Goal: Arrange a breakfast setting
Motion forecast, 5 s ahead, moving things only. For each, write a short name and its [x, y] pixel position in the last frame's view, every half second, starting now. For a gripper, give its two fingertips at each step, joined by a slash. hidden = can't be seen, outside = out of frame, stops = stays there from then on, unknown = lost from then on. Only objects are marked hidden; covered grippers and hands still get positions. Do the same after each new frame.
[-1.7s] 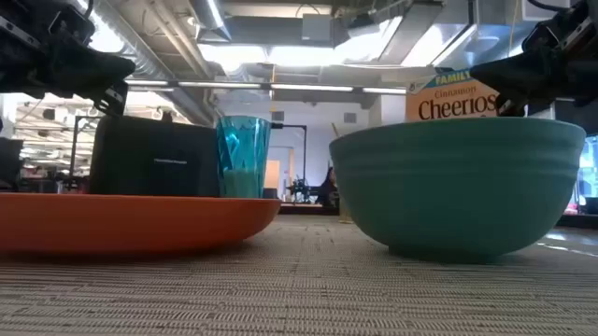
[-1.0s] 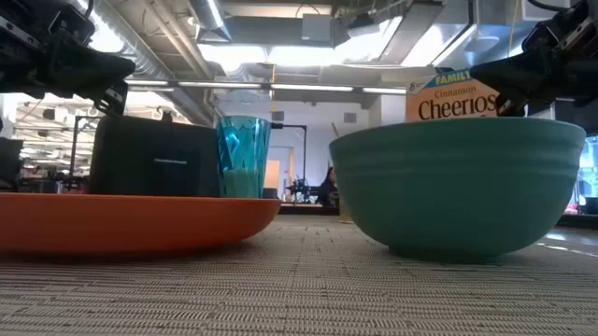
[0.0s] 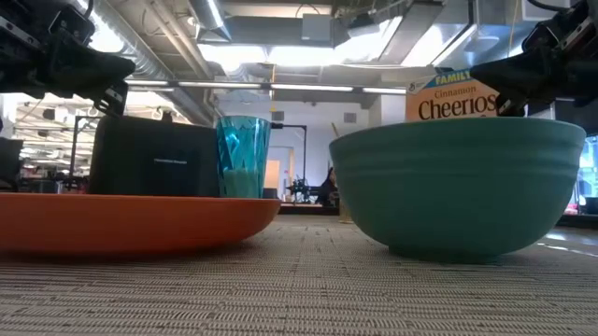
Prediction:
orange Cheerios cereal box: [465, 147] [465, 147] [465, 147] [465, 147] [465, 147] [465, 147] [465, 147] [465, 147] [459, 147] [450, 148] [427, 105]
robot's left gripper: [133, 68]/[133, 68] [133, 68]/[133, 68] [133, 68]/[133, 68] [146, 17]/[146, 17] outside outside [227, 22]/[230, 8] [245, 19]/[248, 5] [254, 25]/[257, 11] stops
robot's right gripper: [470, 82]/[470, 82] [469, 86]/[469, 86] [470, 72]/[470, 72] [464, 52]/[463, 53] outside [507, 33]/[529, 41] [515, 100]/[543, 106] [503, 91]/[532, 100] [479, 96]/[504, 103] [458, 117]/[470, 119] [448, 49]/[448, 50]

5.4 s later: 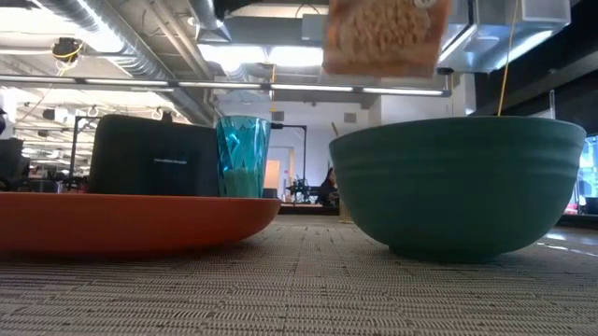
orange Cheerios cereal box: [389, 19] [335, 6] [329, 6] [287, 11] [221, 23] [239, 54] [292, 33] [313, 25] [316, 33] [328, 35] [334, 56]
robot's left gripper: outside outside outside outside outside [165, 18]/[161, 16] outside outside outside outside [289, 14]/[285, 16]

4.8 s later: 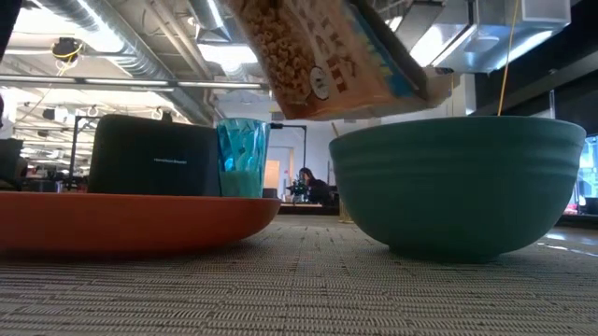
orange Cheerios cereal box: [333, 47] [336, 70] [336, 65] [336, 61] [336, 56] [343, 53] [353, 52] [353, 51] [346, 51] [347, 51] [352, 51]
robot's left gripper: [282, 8]/[278, 10] [298, 15]/[294, 17] [303, 3]/[299, 5] outside outside outside outside outside outside outside outside

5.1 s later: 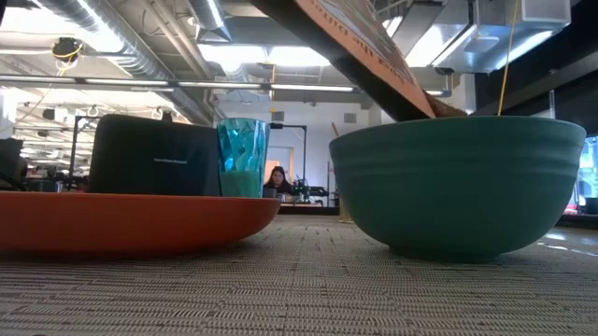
orange Cheerios cereal box: [353, 50] [359, 49] [360, 49] [360, 49] [347, 49] [350, 49] [343, 49] [352, 53] [357, 60] [349, 65] [346, 63]
robot's left gripper: outside outside outside outside outside outside outside outside outside [296, 14]/[294, 15] [293, 21]/[291, 22]

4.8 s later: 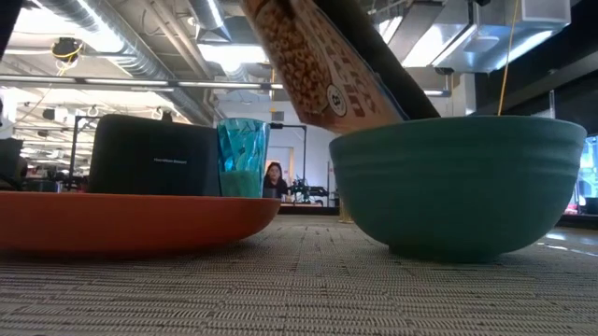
orange Cheerios cereal box: [342, 65] [351, 59] [354, 38] [355, 12] [355, 2] [354, 3] [353, 4] [376, 11] [422, 52] [449, 104] [454, 125]
robot's left gripper: [293, 18]/[291, 19] [290, 21]/[288, 22] outside outside outside outside outside outside [282, 3]/outside [280, 12]/[290, 0] [277, 12]/outside
robot's right gripper: outside outside outside outside outside outside outside outside [457, 8]/[457, 8] [465, 87]/[465, 87] [468, 112]/[473, 112]

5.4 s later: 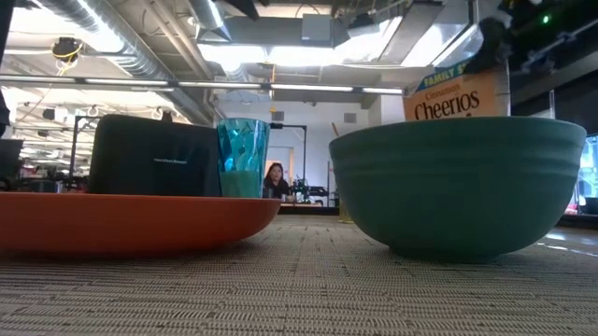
slice of bread: hidden hidden hidden hidden hidden hidden hidden [157, 125] [178, 89] [212, 30] [223, 13]
robot's left gripper: [258, 19]/[267, 6] [248, 14]/[257, 2] [214, 46]/[221, 41] [188, 87]/[193, 84] [161, 115]/[164, 115] [156, 126]/[158, 127] [150, 134]/[152, 134] [152, 129]/[152, 129] [179, 68]/[179, 68] [204, 22]/[204, 22] outside
robot's right gripper: [463, 79]/[478, 83] [470, 27]/[485, 36] outside/[477, 8] outside outside/[470, 11] outside/[471, 13] outside/[471, 12] outside/[471, 12] outside/[471, 13] outside/[471, 8] outside/[468, 2]

